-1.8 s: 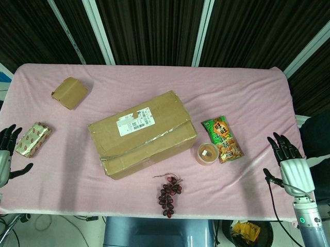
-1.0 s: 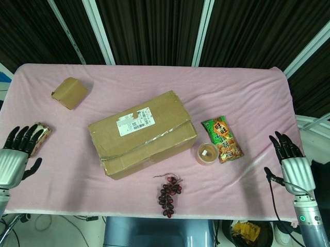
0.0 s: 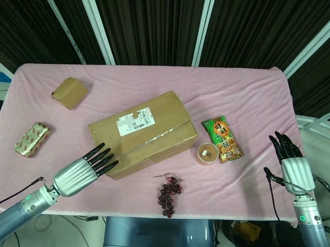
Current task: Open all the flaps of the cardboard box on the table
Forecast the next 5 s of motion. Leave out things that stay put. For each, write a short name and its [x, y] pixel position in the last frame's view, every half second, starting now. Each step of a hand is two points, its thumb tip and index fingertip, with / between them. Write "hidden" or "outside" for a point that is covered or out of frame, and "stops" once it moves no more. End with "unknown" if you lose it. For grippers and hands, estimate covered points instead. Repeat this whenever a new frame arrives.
large cardboard box: [143, 135] [143, 135] [143, 135] [143, 134] [137, 120] [141, 130] [143, 135] stops
left robot hand: [101, 170]/[118, 162] [104, 166]/[120, 163] [105, 159]/[119, 159] [94, 135]/[106, 134] [60, 116]/[69, 99] [49, 134]/[49, 104] [40, 151]/[31, 118] [35, 157]/[23, 124] stops
right robot hand: [265, 168]/[270, 136] [265, 169]/[269, 137] [264, 169]/[269, 137] [264, 169]/[269, 137] [265, 168]/[271, 136] [260, 162]/[265, 130] [231, 158]/[222, 120] [187, 140]/[170, 109] [160, 125]/[144, 105] [148, 122]/[135, 109] [146, 120]/[133, 113]

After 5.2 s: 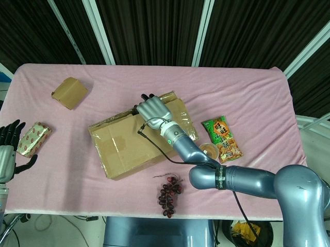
large cardboard box: [143, 136] [144, 136] [145, 136] [145, 136] [145, 136] [145, 136] [145, 137] [146, 140] [147, 149] stops
left robot hand: [37, 155]/[25, 123] [38, 156]/[26, 124] [39, 156]/[27, 124] [39, 156]/[28, 124] [39, 157]/[28, 124] [39, 157]/[28, 124] [39, 156]/[27, 124] [39, 156]/[27, 124] [39, 156]/[27, 124] [39, 156]/[29, 124] [44, 154]/[36, 121]
right robot hand: [145, 119]/[134, 113] [146, 119]/[135, 113] [149, 122]/[138, 114] [152, 124]/[142, 115] [158, 125]/[149, 115] [170, 133]/[162, 121] [174, 142]/[167, 128] [177, 148]/[170, 133] [182, 152]/[175, 138] [192, 154]/[184, 137] [213, 148]/[203, 118]

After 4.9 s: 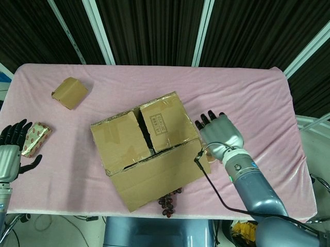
left robot hand: [41, 155]/[31, 123] [56, 147]/[56, 114] [95, 130]/[110, 108] [135, 127]/[152, 115] [147, 135]/[160, 126] [146, 135]/[157, 128] [137, 135]/[151, 122] [112, 139]/[126, 126] [83, 144]/[98, 130] [54, 149]/[70, 132] [36, 151]/[33, 119]
right robot hand: [205, 148]/[196, 122] [246, 146]/[229, 104] [263, 152]/[267, 112] [265, 155]/[270, 115] [262, 155]/[267, 116] [262, 155]/[268, 115] [261, 155]/[267, 115] [260, 156]/[265, 116] [259, 157]/[263, 117] [256, 158]/[259, 119] [241, 153]/[237, 117]

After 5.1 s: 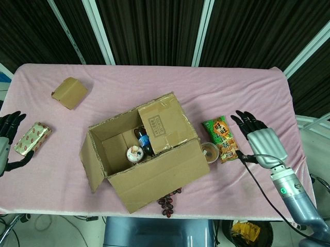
large cardboard box: [143, 152] [143, 152] [143, 152] [143, 152] [144, 153] [149, 150] [157, 147] [159, 146] [159, 146] stops
small cola bottle: [145, 143] [145, 143] [145, 143] [145, 143] [145, 143] [148, 140] [153, 137] stops
round white cupcake: [135, 154] [135, 154] [135, 154] [135, 154] hidden [139, 153] [145, 152] [147, 151] stops
left robot hand: [32, 152]/[25, 115] [24, 158]/[12, 125] [22, 159]/[9, 126] [23, 160]/[10, 128] [23, 160]/[9, 128] [24, 160]/[11, 128] [25, 162]/[12, 129] [27, 163]/[14, 130] [27, 163]/[14, 130] [28, 164]/[16, 131] [29, 165]/[19, 132]
right robot hand: [237, 152]/[232, 116] [199, 152]/[177, 124] [147, 157]/[132, 143] [137, 162]/[124, 151] [137, 160]/[125, 148] [144, 153]/[134, 140] [151, 146]/[143, 130] [156, 141]/[149, 124] [161, 133]/[155, 115] [175, 114]/[172, 91] [198, 111]/[197, 90]

